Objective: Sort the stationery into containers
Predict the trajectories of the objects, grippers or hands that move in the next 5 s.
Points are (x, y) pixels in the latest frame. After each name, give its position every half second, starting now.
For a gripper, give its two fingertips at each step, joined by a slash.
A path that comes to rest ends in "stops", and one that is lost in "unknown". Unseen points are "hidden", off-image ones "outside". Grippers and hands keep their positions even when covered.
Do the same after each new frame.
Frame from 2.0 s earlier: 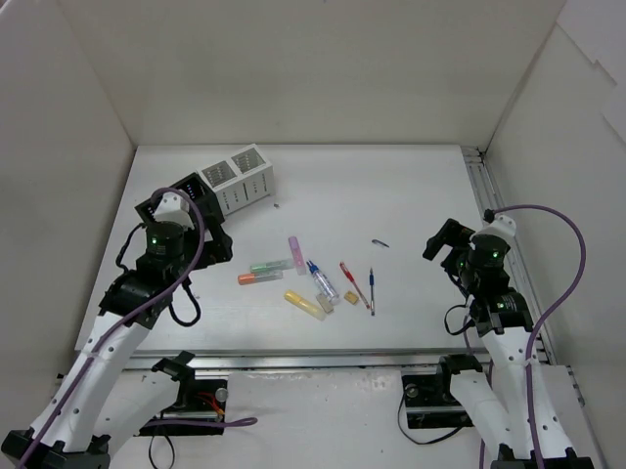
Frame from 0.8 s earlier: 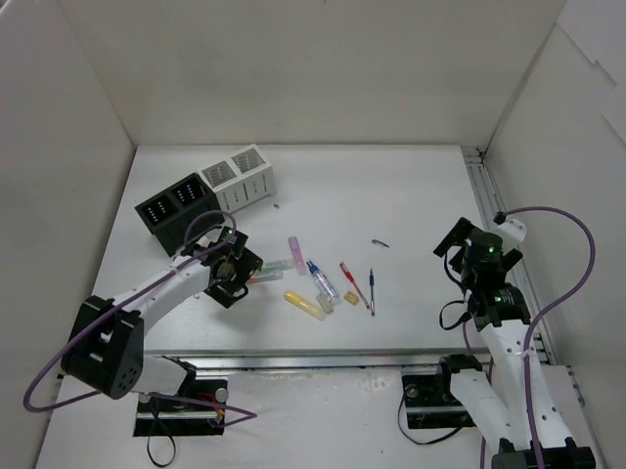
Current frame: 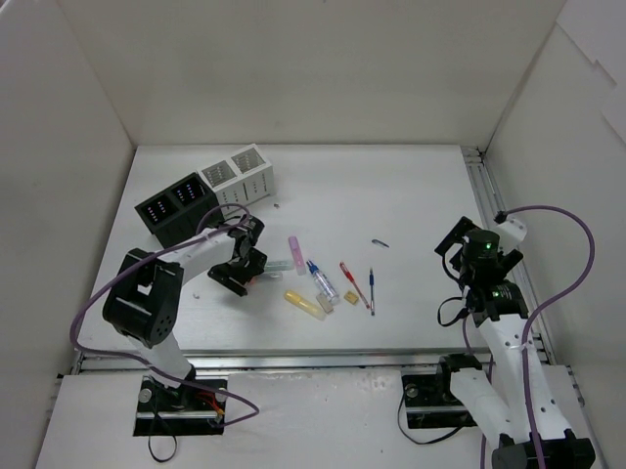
orange highlighter: (260, 278) (249, 273) (229, 243) hidden hidden hidden hidden (155, 215) stops
green highlighter: (271, 266) (271, 266) (271, 266) (271, 266) (271, 266) (271, 266) (271, 266) (271, 266) (271, 266) (267, 263) (253, 252)
robot's left gripper: (247, 291)/(258, 274) (246, 283)/(248, 279) (200, 210)/(205, 208) (129, 192)/(134, 190) (139, 196)/(143, 194) (132, 208)/(154, 191) (180, 227)/(207, 204) (235, 274)/(260, 253) (255, 275)/(275, 252) (260, 270)/(266, 263) (248, 255)/(251, 252)
robot's right gripper: (450, 242)/(480, 263) (453, 241)/(483, 263) (456, 239)/(487, 262) (455, 240)/(485, 262) (456, 240)/(486, 263) (456, 241)/(486, 264) (443, 241)/(475, 260) (429, 240)/(462, 255) stops

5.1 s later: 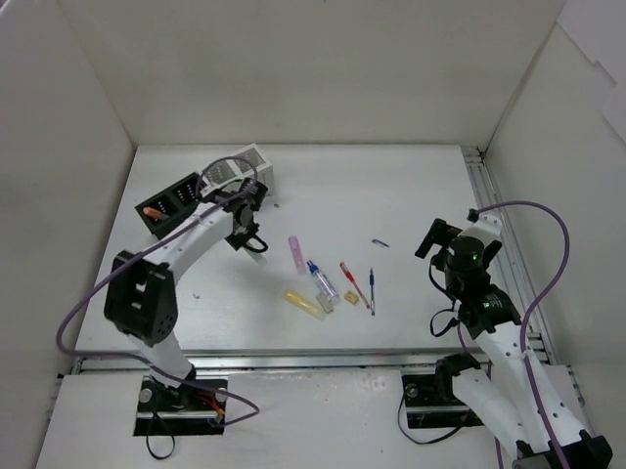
green highlighter: (251, 251) hidden hidden hidden hidden (167, 212) (167, 212) (167, 212) hidden hidden hidden
robot's left gripper: (240, 243)/(244, 240) (133, 182)/(139, 179) (137, 189)/(142, 186) (140, 201)/(145, 197) (137, 208)/(166, 185) (244, 269)/(273, 254) (278, 301)/(306, 284) (301, 298)/(305, 296) (277, 273)/(281, 271) (172, 202)/(177, 199) (138, 202)/(142, 199)
robot's right gripper: (426, 238)/(460, 251) (425, 238)/(460, 250) (425, 238)/(459, 250) (423, 239)/(457, 252) (424, 238)/(459, 251) (422, 239)/(456, 252) (422, 239)/(456, 252) (418, 241)/(452, 254) (394, 243)/(428, 249) (343, 235)/(376, 231) (311, 237)/(343, 229)

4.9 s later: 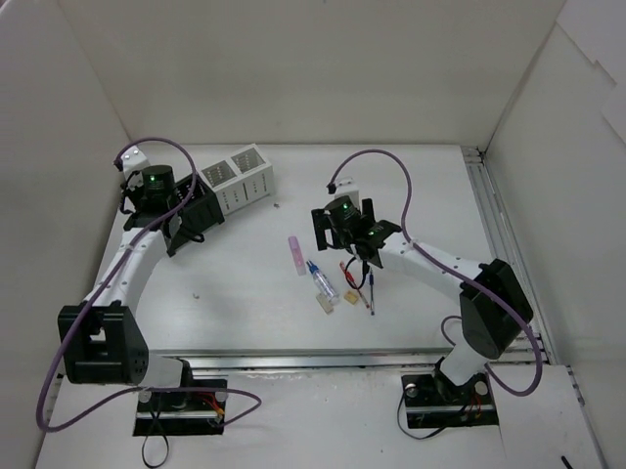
pink highlighter: (296, 255) (296, 255) (296, 255) hidden hidden (266, 244) (264, 243) (240, 228) hidden hidden (158, 221)
robot's left gripper: (144, 201)/(149, 198) (130, 192)/(134, 189) (134, 197)/(138, 194) (137, 213)/(152, 202) (130, 203)/(162, 182) (231, 228)/(256, 226) (254, 233)/(268, 232) (254, 224)/(257, 224) (152, 182)/(156, 180) (146, 189)/(150, 188) (137, 207)/(167, 191)
robot's right gripper: (324, 237)/(356, 231) (296, 247)/(327, 238) (290, 251)/(319, 241) (290, 257)/(302, 252) (287, 253)/(291, 251) (266, 249)/(270, 245) (260, 248)/(264, 245) (250, 253)/(275, 234) (293, 249)/(324, 235) (310, 252)/(342, 240) (320, 256)/(353, 247)

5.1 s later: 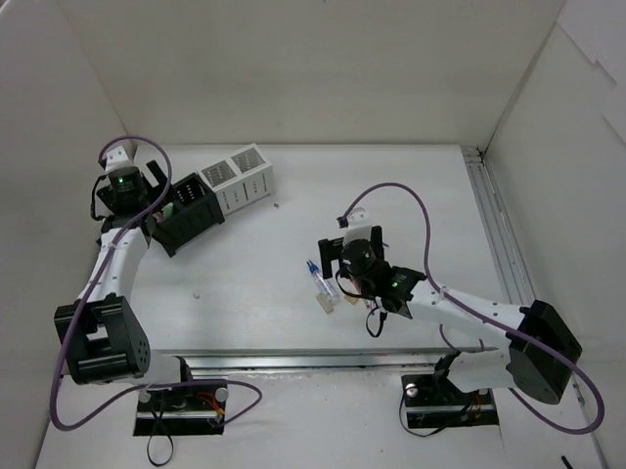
clear glue bottle with blue cap: (324, 282) (324, 282) (324, 282) (323, 282) (316, 272) (283, 216) hidden hidden hidden hidden (202, 197)
robot's left gripper: (138, 206)/(168, 189) (241, 234)/(273, 227) (302, 276)/(328, 271) (310, 277)/(330, 275) (314, 275)/(322, 274) (299, 221)/(307, 220) (173, 144)/(182, 141) (167, 173)/(175, 169) (164, 184)/(192, 172) (209, 201)/(241, 186) (278, 300)/(311, 299)
robot's right gripper: (325, 257)/(358, 249) (371, 246)/(405, 254) (383, 254)/(415, 264) (386, 254)/(419, 264) (391, 257)/(424, 267) (394, 255)/(427, 266) (397, 256)/(431, 266) (399, 257)/(433, 265) (395, 257)/(430, 265) (393, 263)/(427, 271) (389, 272)/(422, 280)

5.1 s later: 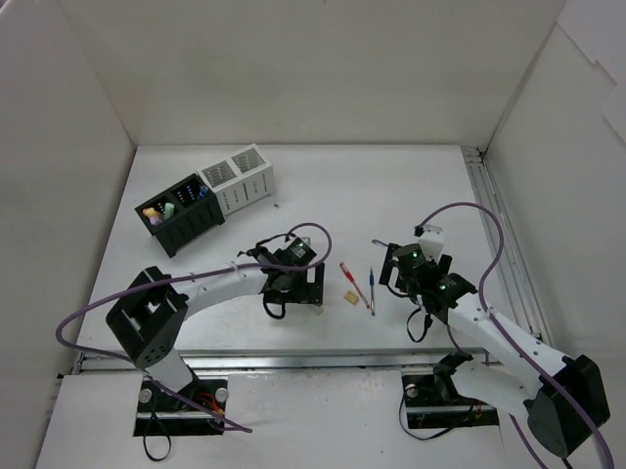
robot's left gripper: (285, 301)/(317, 302) (297, 301)/(328, 311) (315, 302)/(329, 310) (296, 261)/(309, 266) (215, 145)/(230, 144) (208, 170)/(230, 170) (198, 170)/(231, 168) (219, 209)/(253, 209) (222, 224)/(256, 223) (228, 223)/(262, 224) (283, 248)/(304, 253)
robot's right gripper: (388, 273)/(422, 281) (388, 272)/(422, 280) (390, 271)/(423, 279) (391, 269)/(424, 278) (385, 270)/(419, 276) (354, 274)/(387, 270) (337, 286)/(368, 282) (330, 305)/(357, 302) (339, 297)/(358, 298) (340, 296)/(348, 295) (311, 284)/(317, 279)

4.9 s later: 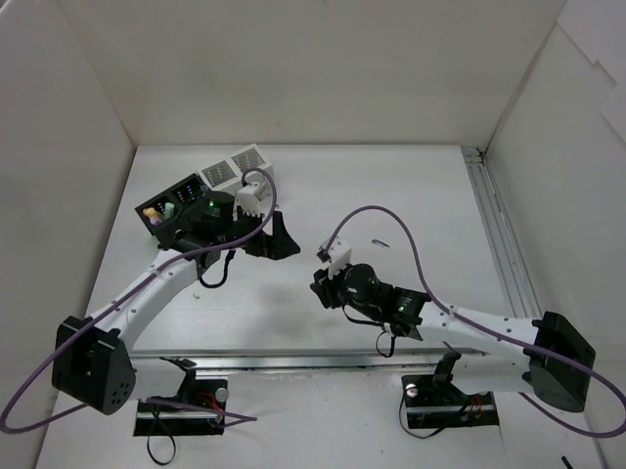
robot's left gripper: (276, 242)/(299, 248) (303, 264)/(317, 268) (315, 273)/(316, 273) (312, 272)/(313, 272) (256, 205)/(258, 205) (208, 156)/(210, 156) (194, 170)/(222, 164) (249, 207)/(280, 199) (295, 270)/(325, 259) (281, 262)/(311, 249) (275, 260)/(306, 248)
robot's right gripper: (312, 285)/(319, 280) (304, 273)/(310, 266) (305, 275)/(310, 268) (293, 275)/(316, 249) (313, 259)/(344, 241) (362, 245)/(397, 243) (374, 256)/(409, 256) (394, 260)/(428, 269) (387, 265)/(421, 270) (339, 292)/(364, 284) (342, 290)/(343, 289)

